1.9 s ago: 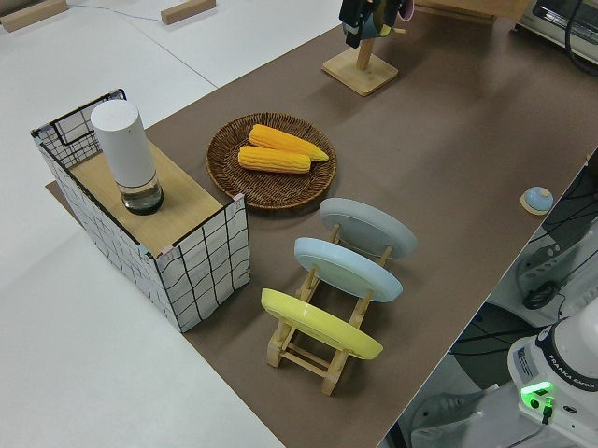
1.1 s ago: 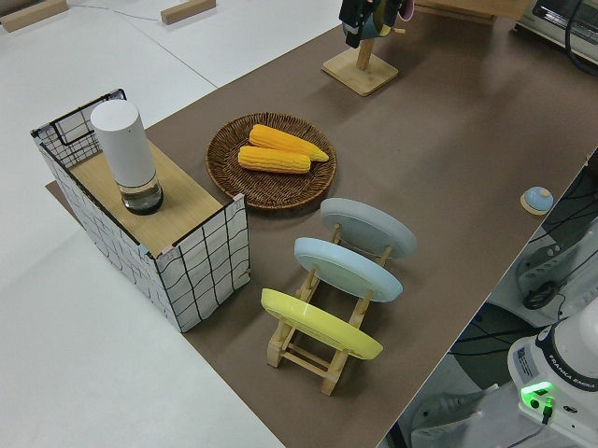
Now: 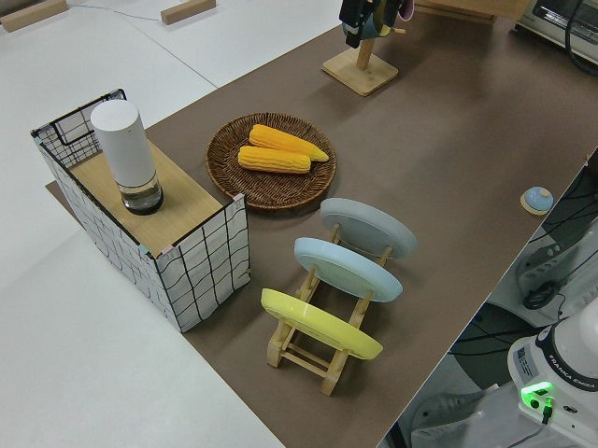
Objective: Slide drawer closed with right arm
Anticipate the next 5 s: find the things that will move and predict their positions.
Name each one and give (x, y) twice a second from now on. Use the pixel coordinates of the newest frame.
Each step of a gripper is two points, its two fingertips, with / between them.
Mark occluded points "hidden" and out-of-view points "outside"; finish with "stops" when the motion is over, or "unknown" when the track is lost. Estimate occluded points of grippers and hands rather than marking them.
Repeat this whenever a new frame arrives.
black robot gripper: outside outside outside outside outside (476, 8)/(481, 9) (471, 5)/(475, 6) (465, 3)/(469, 3) (462, 1)/(465, 2) outside outside

